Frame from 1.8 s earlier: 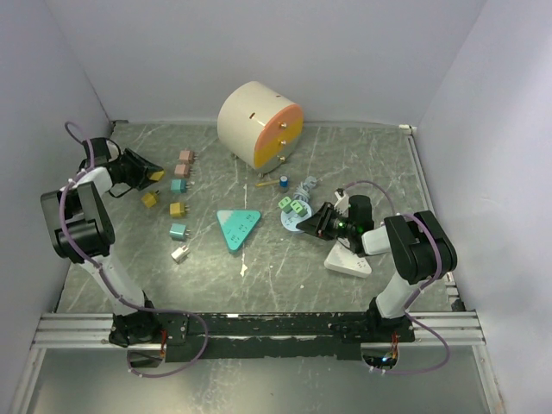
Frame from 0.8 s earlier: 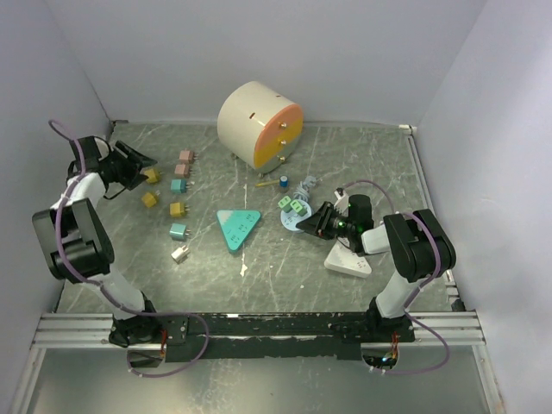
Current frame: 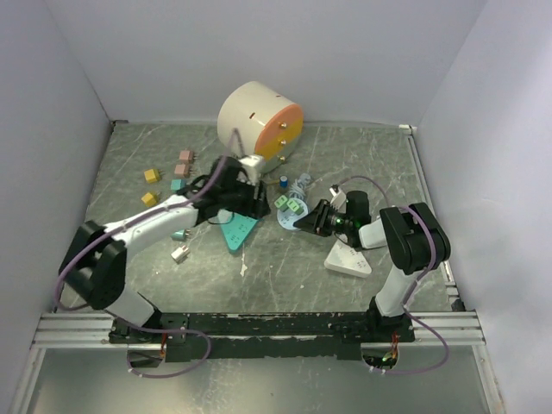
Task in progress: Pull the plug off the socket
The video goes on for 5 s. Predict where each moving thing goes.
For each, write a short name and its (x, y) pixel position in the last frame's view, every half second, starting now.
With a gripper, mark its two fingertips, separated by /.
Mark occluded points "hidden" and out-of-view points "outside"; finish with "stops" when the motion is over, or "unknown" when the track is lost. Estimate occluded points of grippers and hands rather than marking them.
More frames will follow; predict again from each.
green plug: (282, 203) hidden hidden hidden hidden hidden (244, 182) (169, 162) (153, 161) (163, 150) (162, 160)
small blue and grey cylinder: (284, 183) hidden hidden hidden hidden hidden hidden (248, 204) (249, 199) (250, 192) (251, 188)
robot's left gripper: (256, 206)/(270, 211) (272, 206)/(285, 216) (275, 200)/(286, 210) (279, 206)/(283, 210) (270, 212)/(275, 216) (279, 209)/(284, 214) (243, 181)/(249, 184) (158, 159)/(163, 155) (153, 170)/(155, 165) (164, 151)/(167, 147) (155, 165)/(167, 152)

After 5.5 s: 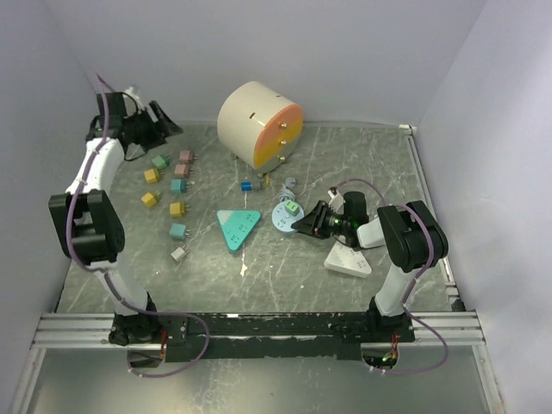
green plug: (291, 207) (291, 207) hidden hidden hidden hidden hidden (212, 206) (158, 226) (154, 227) (153, 223)
round light blue socket: (287, 216) (287, 216) (287, 217) (288, 217) (286, 221) (286, 223) (294, 219) (296, 215) (297, 214) (299, 213) (302, 212)
robot's left gripper: (168, 142)/(183, 131) (247, 201)/(266, 203) (287, 200)/(306, 212) (290, 208)/(299, 213) (288, 212)/(297, 219) (288, 216)/(296, 223) (300, 205)/(309, 213) (196, 204)/(206, 200) (159, 233)/(165, 223) (149, 236)/(161, 215) (147, 216)/(161, 199)
robot's right gripper: (295, 227)/(298, 229) (295, 227)/(298, 229) (295, 227)/(298, 229) (295, 227)/(298, 229) (293, 231)/(296, 233) (292, 234)/(296, 237) (299, 228)/(303, 231) (302, 226)/(306, 229) (302, 226)/(306, 228) (304, 225)/(308, 227) (309, 219)/(320, 225)

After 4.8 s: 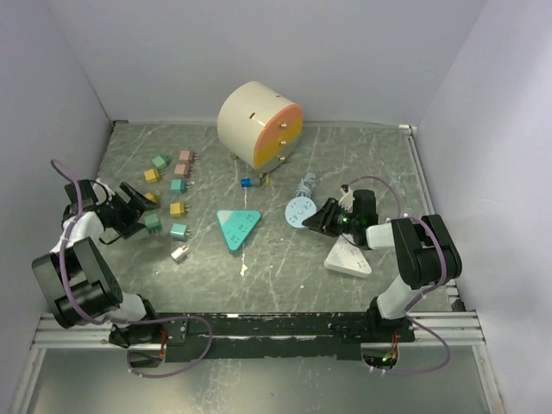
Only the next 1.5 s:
robot's left gripper: (145, 225)/(158, 206) (182, 198)/(198, 193) (182, 154)/(204, 168) (178, 153)/(202, 166)
robot's right gripper: (305, 223)/(311, 226) (323, 203)/(343, 210) (357, 171)/(390, 174) (371, 171)/(408, 175)

